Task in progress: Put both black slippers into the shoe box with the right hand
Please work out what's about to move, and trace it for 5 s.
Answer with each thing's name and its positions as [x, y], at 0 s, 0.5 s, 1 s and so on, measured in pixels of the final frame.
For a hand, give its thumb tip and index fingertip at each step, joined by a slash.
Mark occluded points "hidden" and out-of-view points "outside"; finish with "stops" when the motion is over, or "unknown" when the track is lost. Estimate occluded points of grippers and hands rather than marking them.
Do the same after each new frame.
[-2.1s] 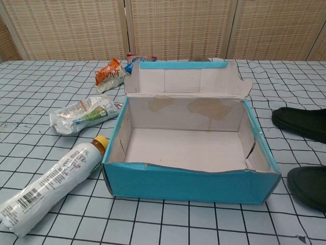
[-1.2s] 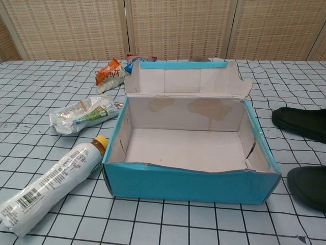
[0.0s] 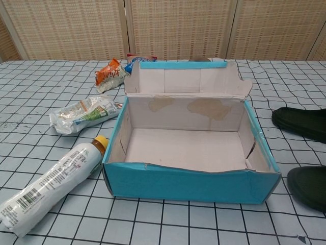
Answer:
black slipper: [313, 188] [314, 188] [319, 141] [309, 92] [248, 88] [198, 114] [192, 138] [198, 156] [203, 162] [200, 167] [200, 167]
turquoise shoe box: [190, 138] [190, 138] [190, 138] [190, 138] [190, 138] [190, 138] [194, 140] [201, 142] [205, 146] [206, 149] [206, 149]
right robot hand: outside outside outside outside [244, 111]/[218, 64] [228, 128]/[203, 83] [217, 151]/[194, 110] [217, 170]/[196, 134] [226, 158]/[195, 105] [255, 125]/[216, 65] outside

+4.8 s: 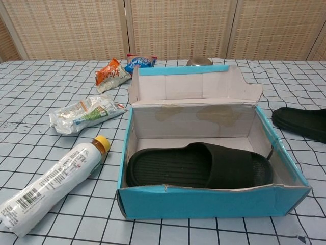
black slipper: [200, 167] [200, 167] [200, 167] [200, 167] [200, 167] [200, 167] [200, 167] [207, 174] [218, 177] [225, 173] [232, 169]
black slipper: [309, 124] [309, 124] [309, 124] [310, 119] [307, 82] [273, 63] [211, 97] [195, 124] [211, 133] [218, 130] [219, 124]
turquoise shoe box: [206, 149] [206, 149] [206, 149] [206, 149] [206, 149] [206, 149] [206, 149] [210, 149] [221, 145] [229, 143] [230, 139]
right robot hand: outside outside outside outside outside [313, 83]/[275, 34] [251, 117]/[211, 70] [233, 142]/[191, 99] [244, 151]/[204, 111] [251, 148]/[213, 107] [257, 140]/[215, 84]

